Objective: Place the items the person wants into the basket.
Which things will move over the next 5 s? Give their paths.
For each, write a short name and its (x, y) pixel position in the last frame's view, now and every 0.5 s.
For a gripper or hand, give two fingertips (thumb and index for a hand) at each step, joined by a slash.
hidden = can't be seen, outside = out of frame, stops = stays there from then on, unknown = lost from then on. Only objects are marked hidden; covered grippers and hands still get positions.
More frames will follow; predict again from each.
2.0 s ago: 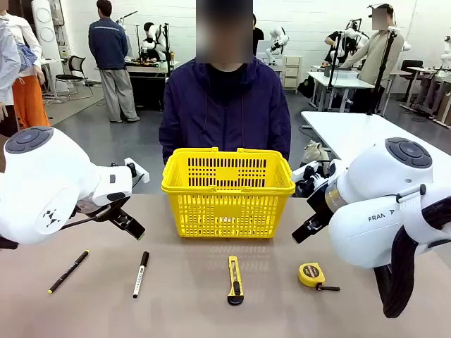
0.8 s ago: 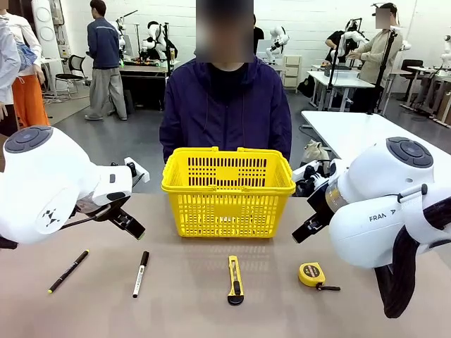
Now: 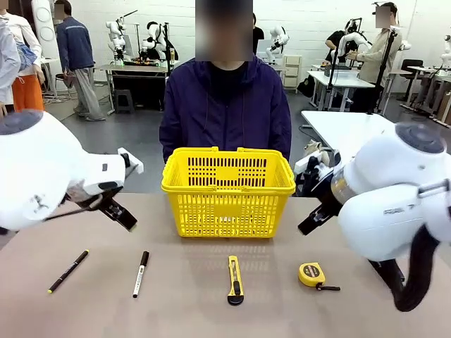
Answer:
person's hand: outside outside outside outside outside outside outside outside outside (306, 113)/(319, 106) (315, 183)/(326, 187)
robot's left gripper: (133, 228)/(110, 212) (106, 185)/(84, 164) (102, 159)/(79, 137) (103, 160)/(81, 140) (53, 134)/(40, 130) outside outside stops
robot's right gripper: (323, 214)/(300, 231) (356, 165)/(332, 186) (356, 141)/(333, 163) (359, 135)/(336, 154) (419, 111)/(409, 107) outside outside outside stops

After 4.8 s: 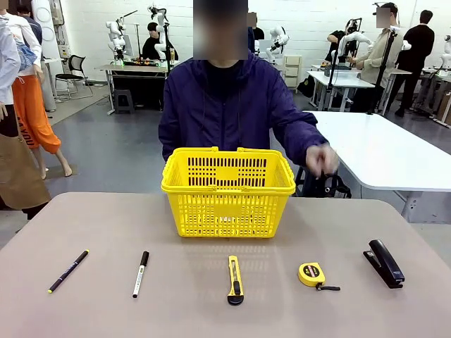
person's hand: (317, 175)/(329, 174) (313, 194)/(322, 206) (309, 208)/(316, 229) (307, 201)/(315, 222) (307, 201)/(314, 222) (310, 204)/(317, 224) (310, 206)/(317, 227) (310, 207)/(316, 227) (309, 207)/(316, 227) (309, 207)/(316, 227) outside
robot's right gripper: outside outside outside (430, 227)/(406, 237) (389, 234)/(357, 243) (385, 237)/(353, 244) (384, 236)/(352, 243) (368, 251)/(334, 256) (341, 270)/(305, 274) (331, 268)/(297, 274) (328, 276)/(295, 281)

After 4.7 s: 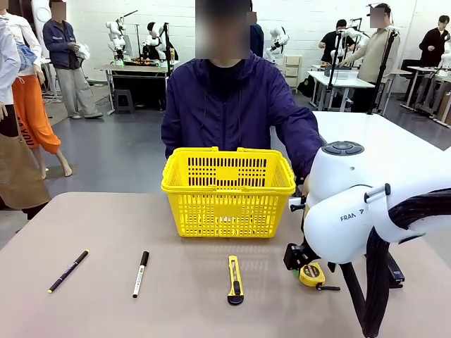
yellow tape measure: (311, 275) (312, 275) (312, 275) (313, 269) (317, 182) (295, 150) (291, 150) (280, 155) (254, 168) (237, 181) (234, 195)
robot's right gripper: (329, 272)/(296, 277) (327, 277)/(294, 281) (315, 277)/(300, 280) (320, 269)/(298, 272) (326, 180)/(301, 185) (304, 151)/(280, 156) (305, 150)/(281, 155) (284, 159)/(262, 164) (242, 176)/(224, 180) (245, 183)/(228, 187) (243, 200)/(226, 204)

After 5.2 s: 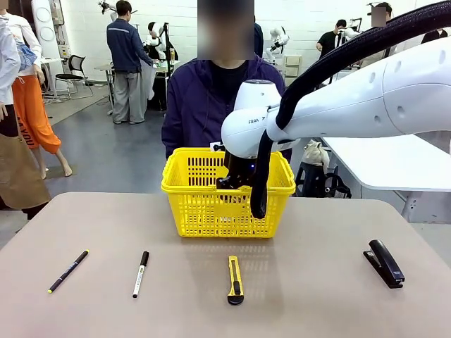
yellow tape measure: (233, 200) (233, 215) (233, 223) stops
robot's right gripper: (242, 203)/(226, 208) (245, 203)/(224, 209) (246, 199)/(222, 206) (245, 187)/(221, 194) (284, 115)/(253, 123) (332, 139)/(296, 148) (347, 163)/(309, 169) (344, 160)/(307, 167) (344, 160)/(307, 167) (344, 160)/(307, 167) (352, 154)/(316, 162)

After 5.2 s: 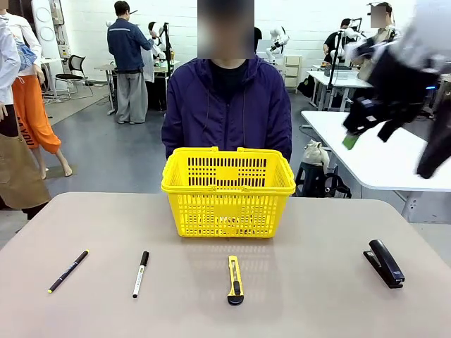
person's hand: outside outside outside outside outside (347, 155)/(354, 156) (342, 189)/(359, 198) (338, 205)/(360, 216) (336, 204)/(357, 214) (337, 205)/(357, 216) (341, 208)/(361, 220)
robot's right gripper: (380, 141)/(347, 147) (428, 167)/(423, 171) outside outside outside outside outside outside outside (445, 236)/(427, 245) (423, 253)/(397, 259)

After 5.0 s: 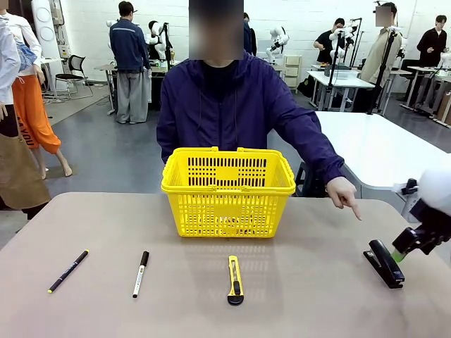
black stapler: (385, 264) (385, 264) (385, 264) (385, 264) (385, 264) (385, 264) (384, 230) (383, 196) (379, 165) (374, 157) (364, 153)
robot's right gripper: (423, 253)/(397, 259) (407, 256)/(379, 262) (406, 254)/(378, 260) (407, 255)/(378, 261) (402, 254)/(372, 258) (386, 254)/(377, 255) (382, 255)/(378, 255) (383, 225)/(373, 226) (372, 148)/(361, 149) (368, 146)/(357, 147) (366, 145)/(356, 146)

